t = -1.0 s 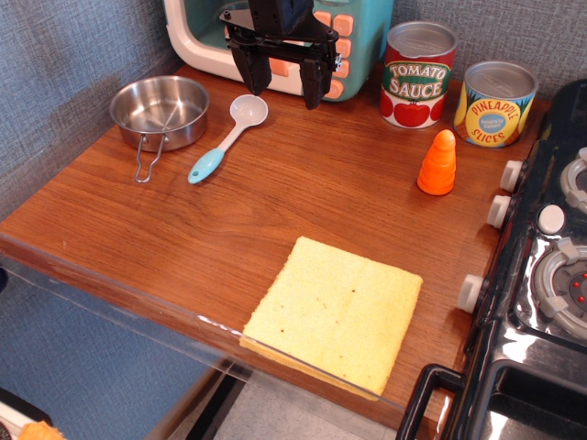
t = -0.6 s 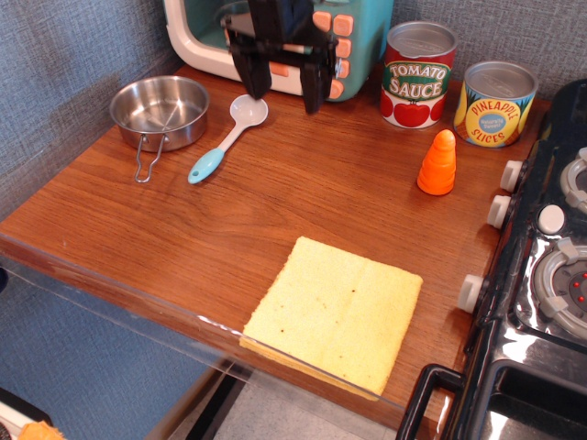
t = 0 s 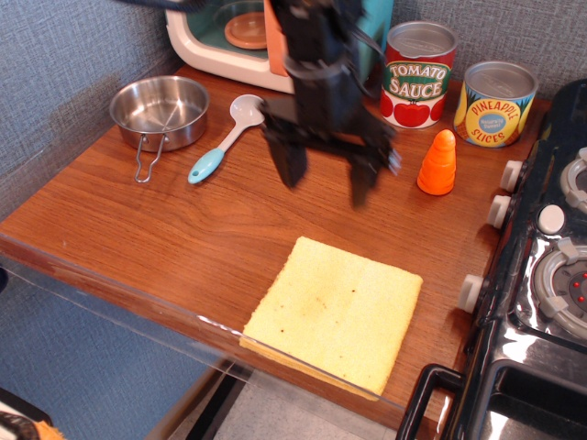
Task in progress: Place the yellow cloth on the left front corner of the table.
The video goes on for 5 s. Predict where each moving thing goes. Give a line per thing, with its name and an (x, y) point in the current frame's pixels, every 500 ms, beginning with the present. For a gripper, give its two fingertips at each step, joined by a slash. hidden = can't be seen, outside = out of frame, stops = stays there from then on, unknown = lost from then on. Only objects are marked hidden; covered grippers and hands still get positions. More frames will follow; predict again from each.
yellow cloth: (336, 312) (336, 312) (336, 312) (348, 311) (327, 303) (267, 288) (207, 272) (151, 244) (94, 215) (92, 211) (105, 221)
black robot gripper: (291, 187)/(359, 207) (304, 277)/(381, 311) (280, 308)/(355, 335) (304, 299)/(375, 321) (286, 292)/(354, 316) (224, 281)/(289, 305) (161, 270)/(224, 294) (110, 242)/(169, 259) (58, 214)/(115, 225) (57, 201)/(112, 212) (73, 172)/(133, 184)

